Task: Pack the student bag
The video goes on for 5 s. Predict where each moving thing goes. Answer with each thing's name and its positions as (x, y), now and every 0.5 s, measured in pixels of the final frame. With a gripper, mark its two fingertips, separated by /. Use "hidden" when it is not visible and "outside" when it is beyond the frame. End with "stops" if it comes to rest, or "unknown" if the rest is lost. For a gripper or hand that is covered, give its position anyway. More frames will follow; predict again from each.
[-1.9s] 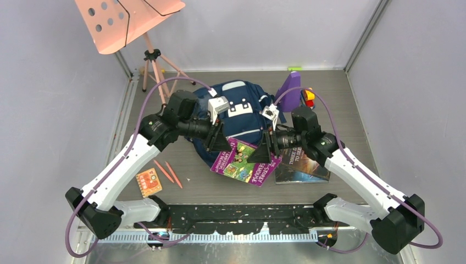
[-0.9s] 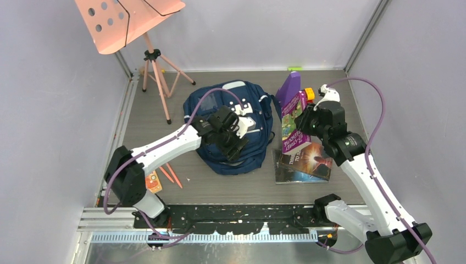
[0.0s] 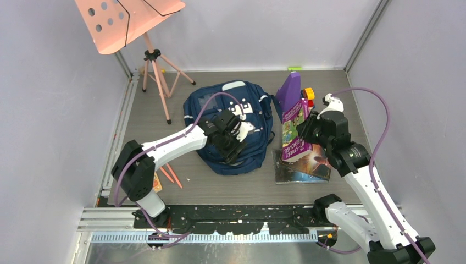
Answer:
purple and green book: (297, 131) (297, 133) (291, 139) (273, 141) (255, 134) (245, 125) (238, 117) stops
robot's left gripper: (229, 155)/(235, 162) (230, 158)/(236, 165) (234, 154)/(234, 154) (237, 113)/(238, 114) (239, 116)/(239, 116) (236, 119)/(237, 120) (236, 125)/(236, 126) (234, 124)/(234, 124) (228, 120)/(229, 120) stops
robot's right gripper: (299, 127)/(304, 129) (299, 130)/(304, 131) (294, 135)/(299, 136) (276, 138)/(279, 141) (257, 128)/(260, 131) (253, 121)/(255, 124) (241, 110)/(244, 113) (243, 109)/(253, 116) (255, 113)/(270, 119) (318, 124)/(333, 140) (329, 144)/(336, 161)

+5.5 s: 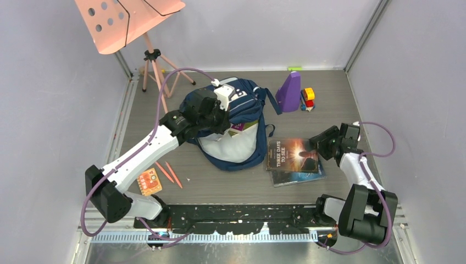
brown Three Days to See book: (293, 155) (287, 155) (281, 155) (279, 155) (280, 157) (280, 158) (283, 157) (287, 153) (275, 133) (259, 149) (256, 156)
robot's left gripper: (229, 124)/(230, 125) (227, 125)/(228, 125) (224, 126)/(224, 126) (228, 133)/(243, 139) (243, 167)/(254, 166) (251, 168)/(261, 166) (260, 168)/(265, 165) (266, 161)/(267, 161) (252, 135)/(252, 135) (234, 144)/(234, 145) (233, 149)/(233, 150)
robot's right gripper: (311, 139)/(317, 149) (305, 141)/(314, 152) (300, 145)/(303, 148) (303, 148)/(304, 149) (303, 142)/(310, 151) (302, 139)/(310, 149) (302, 137)/(310, 147) (302, 130)/(312, 140) (289, 113)/(299, 114) (269, 124)/(275, 117) (257, 142)/(259, 134)

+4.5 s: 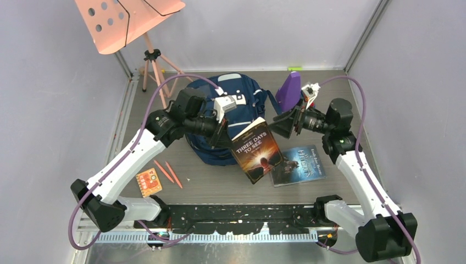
navy blue backpack: (222, 119) (222, 119) (222, 119) (222, 119) (222, 119) (222, 119) (222, 119) (222, 122) (223, 125) (223, 129) (226, 134)
brown Three Days to See book: (257, 151) (256, 157) (256, 146) (269, 137) (296, 132) (296, 136) (296, 137) (288, 140) (277, 145) (266, 150) (243, 153)
robot's left gripper: (234, 144)/(234, 145) (233, 149)/(233, 150) (231, 146)/(231, 147) (223, 126)/(235, 140) (236, 137)/(246, 148) (238, 135)/(248, 148) (237, 136)/(242, 142) (237, 143)/(241, 148) (236, 140)/(236, 140) (233, 116)/(234, 117) (233, 124)/(233, 125)
robot's right gripper: (268, 126)/(274, 118) (257, 143)/(259, 134) (259, 142)/(259, 142) (279, 116)/(280, 116) (303, 122)/(305, 122) (302, 126)/(304, 126) (303, 126)/(305, 127) (304, 127)/(305, 127) (302, 127)/(304, 127) (278, 136)/(279, 137) (253, 143)/(254, 144)

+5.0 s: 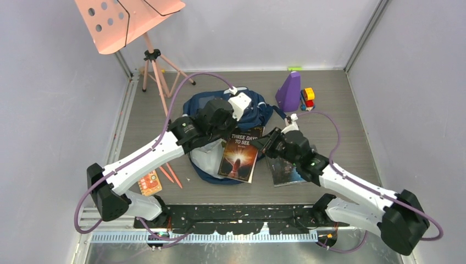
navy blue backpack: (226, 135) (227, 136) (228, 136) (227, 136) (224, 133) (219, 127) stops
purple and green book: hidden hidden (235, 130) (235, 130) (231, 126) (224, 120) (221, 120) hidden hidden hidden hidden
brown Three Days to See book: (241, 153) (244, 141) hidden hidden hidden hidden hidden hidden hidden hidden hidden
blue and black book: (296, 166) (296, 166) (296, 166) (296, 166) (296, 166) (296, 166) (296, 166) (293, 166) (287, 168) (283, 170) (283, 170)
robot's left gripper: (233, 125)/(234, 126) (241, 128)/(241, 129) (244, 132)/(245, 132) (242, 130)/(243, 130) (232, 119)/(233, 119) (210, 107)/(216, 110) (224, 112)/(243, 124) (252, 142)/(268, 150) (262, 144)/(275, 154) (259, 157)/(273, 162) (264, 164)/(279, 168)
robot's right gripper: (252, 142)/(253, 143) (254, 128)/(255, 129) (245, 121)/(246, 122) (242, 116)/(247, 120) (254, 125)/(263, 131) (272, 130)/(290, 135) (311, 133)/(326, 147) (310, 144)/(320, 157) (286, 137)/(294, 144) (297, 133)/(311, 146) (303, 153)/(318, 169)

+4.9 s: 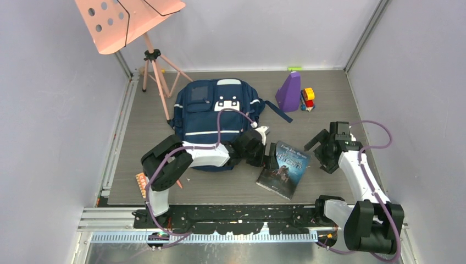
blue and black book: (283, 170) (283, 169) (282, 164) (274, 157) (264, 151) (255, 145) (249, 144) (245, 144) (245, 147) (243, 150) (244, 162)
robot's left gripper: (263, 163)/(278, 166) (267, 166)/(283, 169) (266, 160)/(281, 162) (261, 153)/(277, 155) (259, 143)/(276, 146) (249, 136)/(267, 139) (225, 143)/(245, 146) (241, 153)/(246, 153) (234, 153)/(237, 153) (227, 155)/(228, 157) (223, 164)/(223, 167)
robot's right gripper: (306, 151)/(320, 167) (296, 162)/(307, 175) (297, 160)/(300, 165) (291, 154)/(293, 158) (283, 148)/(285, 152) (262, 145)/(264, 149) (258, 143)/(259, 147) (259, 143)/(261, 147) (269, 123)/(283, 132) (260, 134)/(272, 129) (259, 148)/(264, 141)

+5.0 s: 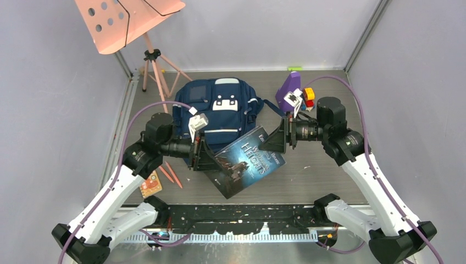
navy blue backpack: (215, 123) (215, 123) (215, 123) (215, 123) (215, 123) (215, 123) (215, 123) (219, 126) (222, 129) (226, 133) (227, 133)
blue and black book: (244, 162) (245, 165) (247, 161) (274, 148) (290, 140) (288, 140) (288, 144) (282, 144) (271, 141) (259, 137) (244, 131)
robot's left gripper: (223, 164)/(223, 167) (222, 165)/(223, 168) (219, 152)/(224, 165) (211, 145)/(220, 155) (204, 149)/(210, 155) (204, 153)/(210, 158) (211, 153)/(211, 154) (224, 119)/(224, 120) (236, 123)/(236, 123) (242, 130)/(242, 130) (242, 130)/(242, 130)
robot's right gripper: (259, 147)/(265, 140) (259, 154)/(260, 151) (259, 149)/(260, 147) (296, 130)/(300, 131) (296, 134)/(301, 135) (295, 135)/(299, 135) (295, 138)/(299, 138) (294, 144)/(298, 146) (286, 144)/(288, 147) (271, 136)/(273, 138) (260, 124)/(262, 127)

